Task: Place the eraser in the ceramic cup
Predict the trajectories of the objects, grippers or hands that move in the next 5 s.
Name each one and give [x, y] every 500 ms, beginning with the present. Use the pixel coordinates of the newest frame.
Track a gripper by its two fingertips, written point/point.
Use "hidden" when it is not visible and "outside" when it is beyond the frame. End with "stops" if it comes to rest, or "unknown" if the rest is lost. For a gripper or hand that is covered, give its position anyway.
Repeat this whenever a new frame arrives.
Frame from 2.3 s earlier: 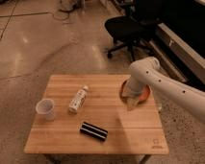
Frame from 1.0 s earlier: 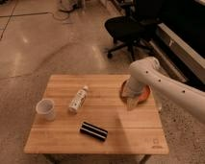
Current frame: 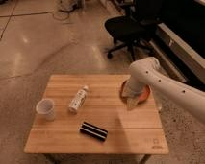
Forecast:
robot's right gripper: [127, 110]/[120, 94] [127, 110]/[120, 95] [124, 120]/[117, 103] [116, 134]/[110, 116] [109, 141]/[102, 123] [103, 143]/[97, 124] [98, 141]/[94, 122] [95, 142]/[92, 123] [93, 142]/[91, 123] [92, 138]/[91, 119] [91, 139]/[90, 120]

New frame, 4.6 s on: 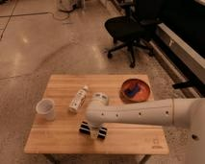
black and white striped eraser: [93, 130] [93, 130] [93, 130] [93, 130] [93, 130] [87, 129] [82, 130] [79, 130] [69, 123] [59, 116] [48, 111]
robot's right gripper: [92, 138]/[91, 119] [91, 138]/[90, 120] [89, 134]/[88, 121] [90, 129]/[89, 128] [90, 130]/[90, 129] [84, 130]/[83, 129] [78, 131]/[77, 130] [76, 132]/[76, 130] [69, 127]/[69, 126] [55, 118]/[55, 116] [43, 112]/[42, 111]

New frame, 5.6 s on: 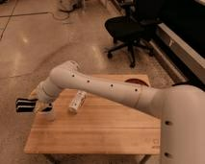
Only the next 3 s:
black and white striped eraser: [34, 105] [32, 104] [30, 103] [28, 102] [32, 105] [33, 111] [30, 115]
robot's right gripper: [31, 108]/[30, 107] [30, 105]/[29, 103] [28, 106]/[27, 104] [25, 108]/[23, 99] [30, 116]/[25, 93] [32, 118]/[28, 94] [32, 114]/[28, 89]

